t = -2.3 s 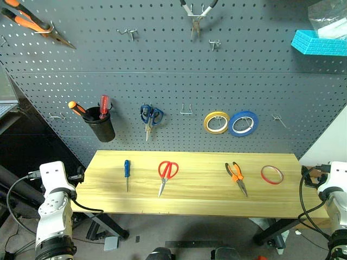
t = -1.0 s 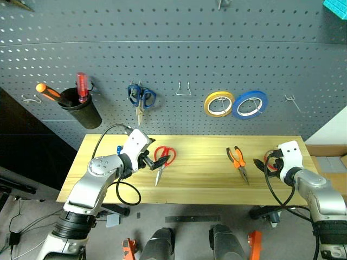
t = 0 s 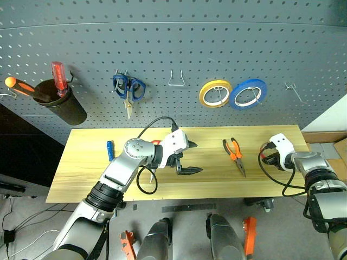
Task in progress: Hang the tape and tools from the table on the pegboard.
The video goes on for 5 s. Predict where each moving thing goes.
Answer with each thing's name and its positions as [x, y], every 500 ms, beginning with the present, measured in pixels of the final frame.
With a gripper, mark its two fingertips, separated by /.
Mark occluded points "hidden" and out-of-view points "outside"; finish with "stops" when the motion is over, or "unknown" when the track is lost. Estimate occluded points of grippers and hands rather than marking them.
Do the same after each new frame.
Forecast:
red tape roll: [271, 153] [284, 152] [306, 108] [300, 96] [286, 93] [282, 92] [280, 92] [278, 92] [276, 90] stops
orange and black pliers: [235, 155] [234, 155] [233, 154] [233, 153] [231, 152] [231, 152] [231, 152] [230, 151] [223, 150] [197, 125] [164, 71]
red-handled scissors: [156, 157] [156, 157] [155, 157] [155, 157] [153, 157] [153, 157] [153, 157] [153, 157] [151, 157] stops
blue screwdriver: [111, 157] [111, 157] [111, 157] [110, 157] [107, 158] [106, 159] [106, 159] [106, 159] stops
left gripper: [198, 146]/[203, 170] [214, 143]/[218, 170] [225, 126]/[234, 154] [224, 119]/[233, 146] [204, 122]/[213, 146] [179, 131]/[186, 154] [170, 137]/[176, 159] [169, 138]/[175, 160] [163, 136]/[172, 157] [140, 125]/[156, 141] [123, 115]/[143, 129]
right gripper: [262, 160]/[275, 153] [273, 160]/[278, 157] [286, 116]/[291, 114] [282, 102]/[288, 101] [257, 124]/[273, 122] [229, 138]/[250, 137] [220, 142]/[237, 141] [222, 147]/[234, 145] [218, 149]/[227, 148] [192, 129]/[201, 126] [160, 78]/[169, 74]

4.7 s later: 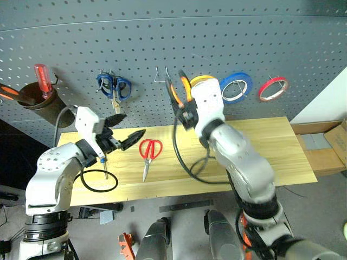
orange and black pliers: [183, 101] [152, 51] [145, 32] [155, 47] [159, 62] [161, 67] stops
red-handled scissors: [149, 156] [149, 156] [149, 155] [149, 155] [149, 155] [149, 155] [149, 155] [149, 155] [149, 155] [140, 146] [129, 136]
left gripper: [127, 115]/[146, 129] [121, 115]/[140, 129] [124, 102]/[144, 116] [125, 102]/[146, 115] [128, 100]/[149, 114] [130, 101]/[150, 115] [129, 138]/[149, 145] [134, 167]/[156, 169] [140, 162]/[149, 162] [134, 156]/[139, 156] [124, 147]/[128, 148]
right gripper: [178, 107]/[187, 105] [147, 58]/[157, 54] [142, 40]/[151, 37] [151, 58]/[160, 56] [155, 75]/[164, 73] [147, 65]/[178, 51] [161, 118]/[186, 105] [166, 148]/[185, 132] [171, 168]/[187, 147] [177, 162]/[191, 139] [185, 153]/[199, 127]

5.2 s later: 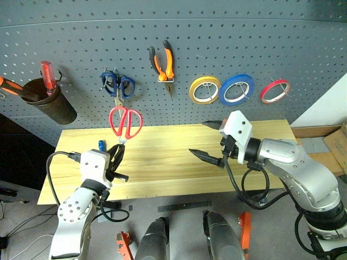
red-handled scissors: [124, 132] [113, 106] [118, 101] [117, 101] [113, 95] [114, 95] [113, 94] [112, 94] [113, 94] [117, 94] [119, 94]
blue screwdriver: [104, 157] [104, 157] [104, 157] [103, 157] [102, 157] [102, 156] [101, 156] [94, 154] [84, 150] [66, 117] [48, 79]
left gripper: [119, 144]/[124, 145] [109, 121]/[115, 122] [115, 115]/[120, 116] [108, 127]/[120, 128] [89, 155]/[118, 153] [87, 157]/[111, 156] [90, 154]/[111, 153] [91, 152]/[100, 151] [82, 149]/[88, 147] [62, 116]/[70, 115] [42, 79]/[53, 77]
right gripper: [189, 149]/[202, 123] [190, 146]/[202, 118] [184, 134]/[198, 106] [176, 125]/[192, 97] [172, 138]/[190, 114] [156, 145]/[172, 128] [144, 151]/[157, 136] [144, 148]/[158, 130] [149, 142]/[165, 116] [148, 135]/[162, 105] [143, 128]/[158, 95]

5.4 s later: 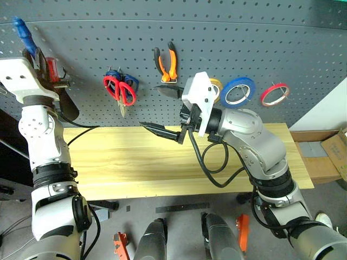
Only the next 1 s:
red tape roll: [274, 95] [269, 95] [267, 98]
orange and black pliers: [168, 69] [162, 71] [164, 76]
blue screwdriver: [33, 49] [41, 89] hidden
left gripper: [27, 49]/[38, 48] [12, 58]/[41, 56] [43, 27]/[93, 38]
right gripper: [139, 123]/[154, 88] [134, 108]/[151, 73] [148, 110]/[162, 75]

